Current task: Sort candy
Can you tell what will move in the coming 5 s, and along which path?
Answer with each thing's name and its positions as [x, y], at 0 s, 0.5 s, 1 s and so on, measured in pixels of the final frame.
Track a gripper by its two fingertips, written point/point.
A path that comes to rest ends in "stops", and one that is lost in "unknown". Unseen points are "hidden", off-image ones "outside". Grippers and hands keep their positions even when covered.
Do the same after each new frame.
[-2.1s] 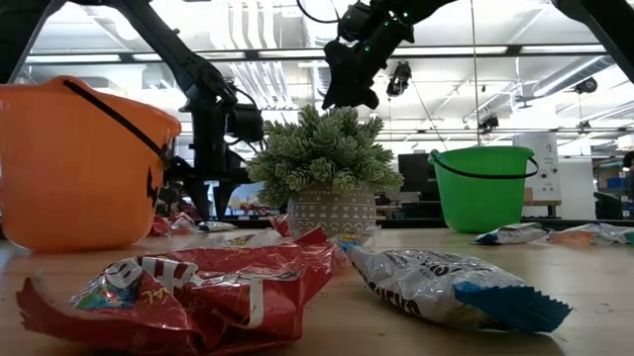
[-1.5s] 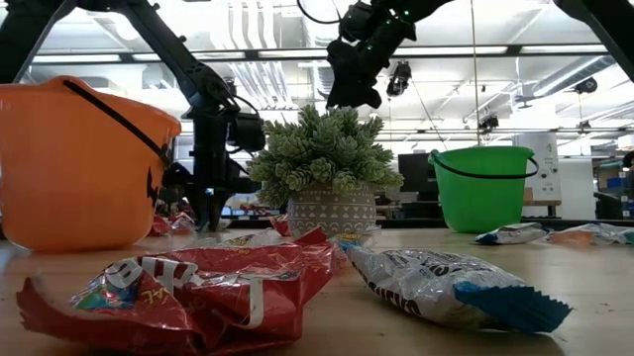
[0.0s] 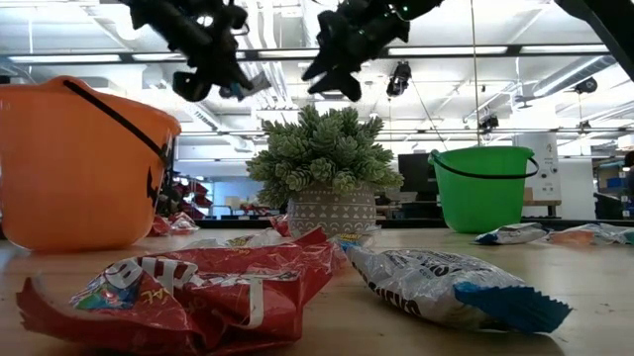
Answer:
robot's left gripper: [249, 90]/[249, 90] [248, 32]/[248, 32] [239, 14]/[239, 14] outside outside outside outside outside outside outside outside
robot's right gripper: [303, 79]/[307, 91] [270, 25]/[273, 41] outside/[261, 18] outside/[263, 13] outside/[265, 18] outside/[265, 18] outside/[265, 19] outside/[266, 18] outside outside/[289, 10] [321, 8]/[327, 26]

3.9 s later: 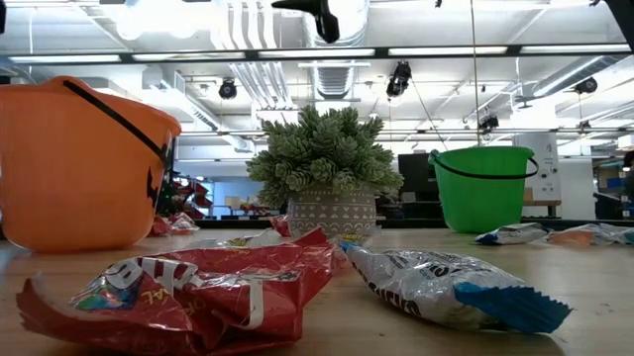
robot's right gripper: outside/[273, 2] outside/[287, 8] [304, 1]/[310, 20] [377, 5]/[385, 21] outside/[405, 4] outside outside/[409, 11] outside/[427, 11] outside/[416, 32] [372, 51]/[413, 96] [425, 135]/[474, 177]

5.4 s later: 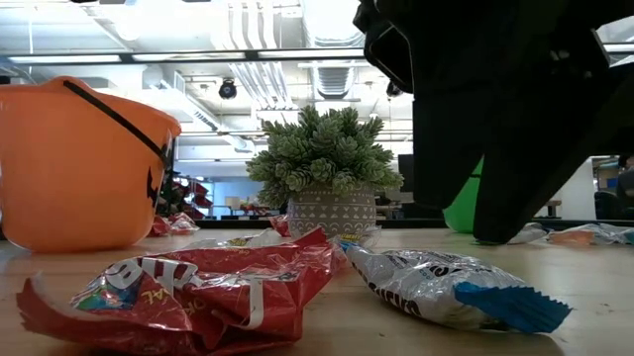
silver and blue wrapped candy: [452, 288] [450, 289] [442, 286] [441, 259] [439, 231] hidden hidden hidden hidden hidden hidden
robot's right gripper: [426, 152]/[476, 193] [432, 177]/[481, 214] [430, 208]/[481, 244] [409, 269]/[462, 300] [435, 185]/[438, 188] outside outside outside outside outside outside

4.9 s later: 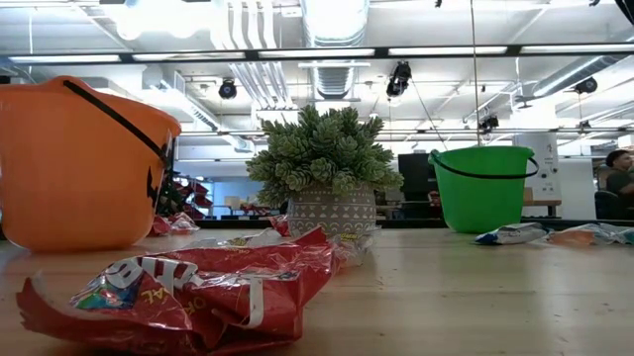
robot's right gripper: outside outside outside outside outside outside outside [271, 12]/[286, 29] [290, 64]/[298, 78] [290, 113]/[295, 127] [289, 178]/[290, 188]

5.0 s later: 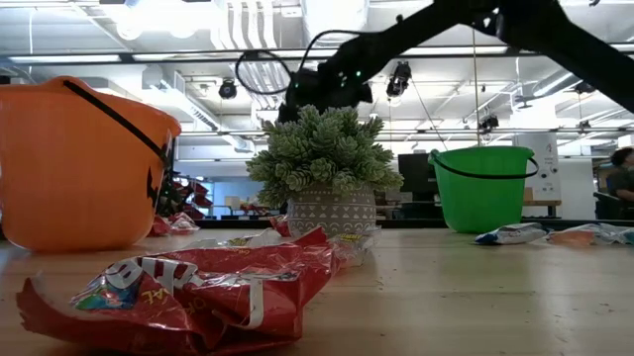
red wrapped candy: [286, 225] [286, 225] [290, 226] hidden hidden hidden [377, 107] [415, 105] [462, 115] [480, 129] hidden
robot's right gripper: [289, 178]/[290, 188] [291, 207]/[291, 213] [292, 221]/[294, 226] [294, 206]/[294, 206] [278, 138]/[278, 138] [333, 142]/[333, 142] [370, 112]/[370, 112] [415, 103]/[416, 103] [465, 114]/[465, 114] [482, 130]/[482, 130] [478, 132]/[485, 133]

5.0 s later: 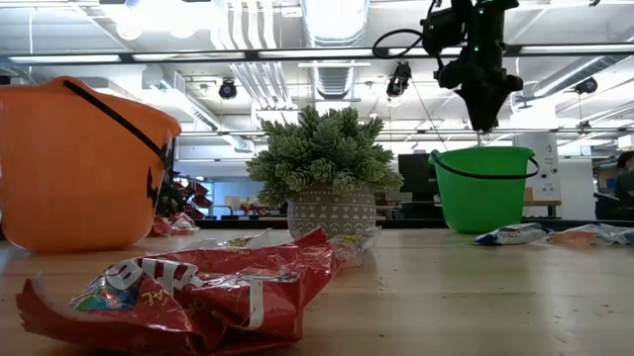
robot's left gripper: outside [127, 3]/outside outside outside outside outside outside outside outside stops
robot's right gripper: [478, 132]/[485, 133] [471, 132]/[479, 133] [471, 132]/[479, 133] [437, 126]/[446, 129] [360, 91]/[366, 99] [347, 118]/[355, 127] [339, 160]/[350, 169] [338, 167]/[351, 177] [343, 195]/[354, 204] [353, 209]/[366, 215] [358, 228]/[371, 233]

